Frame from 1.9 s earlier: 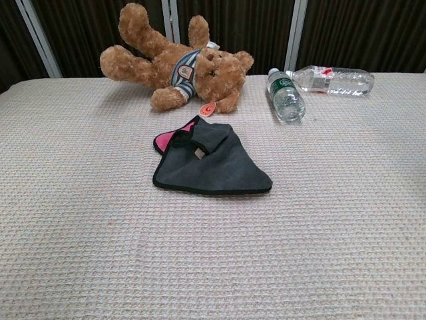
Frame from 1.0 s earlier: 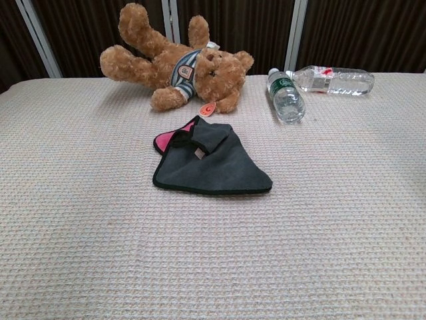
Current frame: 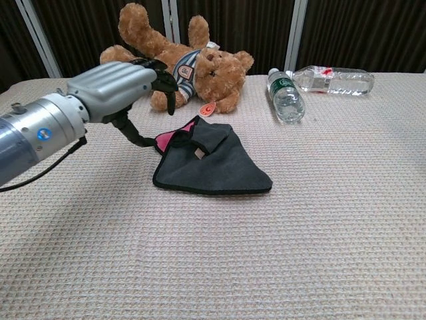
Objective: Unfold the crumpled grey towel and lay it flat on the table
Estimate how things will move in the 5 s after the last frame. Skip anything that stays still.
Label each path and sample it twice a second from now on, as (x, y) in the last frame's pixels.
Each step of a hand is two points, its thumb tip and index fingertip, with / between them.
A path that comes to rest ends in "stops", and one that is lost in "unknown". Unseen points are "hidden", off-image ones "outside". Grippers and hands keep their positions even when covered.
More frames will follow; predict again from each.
grey and pink towel: (209, 160) (209, 160) (209, 160) (209, 159) (209, 144) (227, 119) (280, 90) (263, 61) (229, 58) (276, 90) (301, 98)
left robot hand: (156, 142)/(171, 114) (183, 156)/(190, 137) (179, 147)/(187, 138) (184, 130)/(188, 124) (219, 70)/(223, 64) outside outside outside outside outside outside
right robot hand: outside outside outside outside outside outside (424, 145)/(411, 83) (425, 141)/(413, 78) (425, 142)/(417, 80) outside (416, 149)/(401, 90)

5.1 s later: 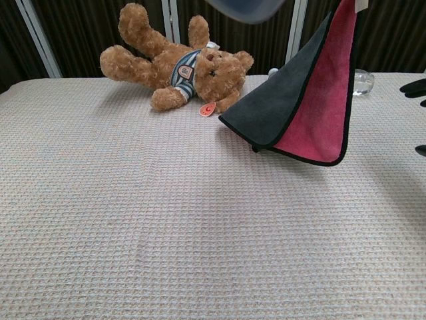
grey and pink towel: (304, 99) (309, 97) (304, 99) (299, 101) (298, 100) (302, 98) (298, 81) (289, 66) (276, 63) (280, 58) (286, 70)
right robot hand: (416, 149)/(401, 90) (377, 148)/(364, 120) (343, 155)/(342, 133) (329, 159)/(332, 142) (325, 158)/(331, 147) (332, 155)/(339, 146) (354, 105)/(360, 97) (364, 44)/(371, 36) (359, 6)/(364, 5) outside outside

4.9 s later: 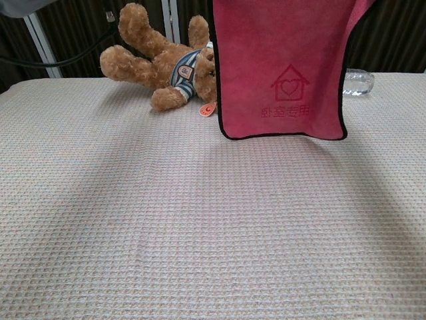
grey and pink towel: (284, 63) (294, 100) (294, 140) (296, 161) (288, 176) (288, 191) (289, 199) (293, 213) (294, 221) (297, 233) (297, 233)
left robot hand: outside (194, 56)/(191, 51) (179, 108)/(178, 104) (168, 143)/(166, 138) (158, 173)/(157, 167) (145, 200)/(144, 195) (164, 217)/(163, 213) (176, 245)/(174, 240) (174, 261)/(179, 249) (146, 257)/(164, 221) (65, 209)/(96, 140)
right robot hand: outside (393, 82)/(401, 75) (400, 125)/(405, 118) (416, 158)/(419, 151) (425, 198)/(425, 189) (425, 227)/(425, 219) (425, 239)/(425, 231) (425, 255)/(425, 247) (425, 262)/(421, 249) (425, 275)/(425, 249) outside

